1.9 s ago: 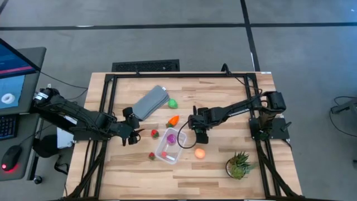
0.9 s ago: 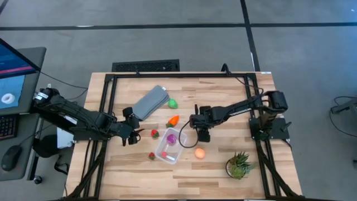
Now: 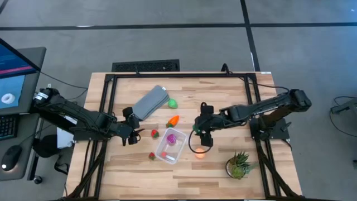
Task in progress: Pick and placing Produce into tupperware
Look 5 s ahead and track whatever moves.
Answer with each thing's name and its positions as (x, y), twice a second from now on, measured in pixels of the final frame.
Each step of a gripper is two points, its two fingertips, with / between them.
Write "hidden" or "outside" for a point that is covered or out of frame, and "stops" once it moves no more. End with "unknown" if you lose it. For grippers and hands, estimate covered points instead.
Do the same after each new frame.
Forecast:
dark green toy pepper: (197, 128) (188, 133) (180, 137) (173, 140) (172, 141) (173, 141) (172, 144) (170, 154) stops
robot's left gripper: (143, 121)/(144, 128) (143, 121)/(145, 128) (144, 121)/(145, 128) (143, 121)/(145, 129) (143, 121)/(145, 128) (143, 121)/(145, 128) (143, 121)/(145, 128) (143, 121)/(145, 128) (143, 129)/(143, 137) (146, 142)/(145, 150) (150, 149)/(149, 157)
robot's right gripper: (195, 135)/(196, 124) (186, 140)/(185, 128) (178, 145)/(177, 133) (171, 148)/(168, 137) (172, 147)/(170, 137) (172, 146)/(170, 136) (173, 148)/(170, 135) (174, 149)/(171, 136) (191, 145)/(189, 131) (203, 134)/(205, 120) (210, 128)/(214, 115)

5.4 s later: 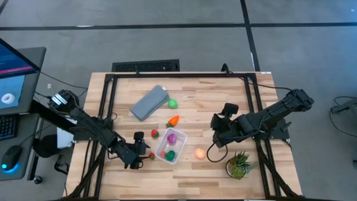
robot's left gripper: (151, 148)/(150, 157) (152, 148)/(151, 160) (153, 148)/(151, 160) (153, 149)/(151, 160) (153, 149)/(152, 160) (154, 149)/(152, 159) (154, 149)/(152, 160) (154, 149)/(152, 160) (154, 149)/(152, 159) (155, 148)/(153, 159) (157, 151)/(155, 162)

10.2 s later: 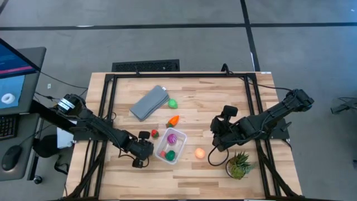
small dark red strawberry: hidden hidden (150, 145) (160, 145) (170, 143) (173, 142) (178, 143) stops
robot's left gripper: (150, 150)/(149, 155) (149, 146)/(148, 151) (149, 140)/(149, 146) (163, 142)/(162, 148) (172, 140)/(171, 146) (173, 139)/(172, 144) (174, 138)/(171, 148) (164, 131)/(162, 141) (151, 125)/(150, 135) stops

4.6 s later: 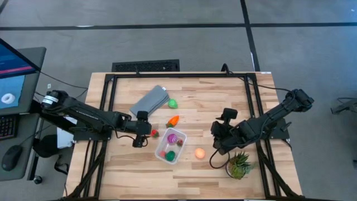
bright red strawberry: (155, 134) (155, 134) (155, 134) hidden hidden hidden hidden hidden hidden hidden (170, 145)
robot's left gripper: (151, 126)/(150, 136) (153, 127)/(150, 137) (154, 125)/(150, 136) (158, 127)/(153, 138) (159, 128)/(154, 137) (158, 130)/(155, 136) (157, 130)/(154, 136) (154, 129)/(152, 135) (156, 130)/(154, 137) (167, 137)/(164, 144) (172, 141)/(169, 148)

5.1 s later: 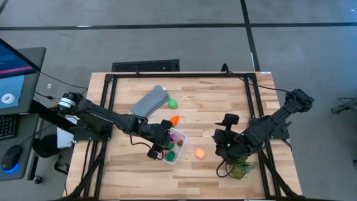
robot's left gripper: (173, 141)/(170, 149) (174, 143)/(171, 150) (174, 143)/(171, 151) (174, 140)/(170, 151) (160, 135)/(156, 146) (145, 129)/(141, 141) (139, 128)/(137, 139) stops
robot's right gripper: (212, 136)/(216, 123) (212, 137)/(216, 124) (212, 137)/(216, 124) (212, 137)/(216, 124) (210, 144)/(214, 131) (200, 153)/(201, 140) (199, 155)/(200, 144) (199, 158)/(199, 146) (203, 156)/(204, 145) (208, 155)/(210, 142) (209, 153)/(211, 140)

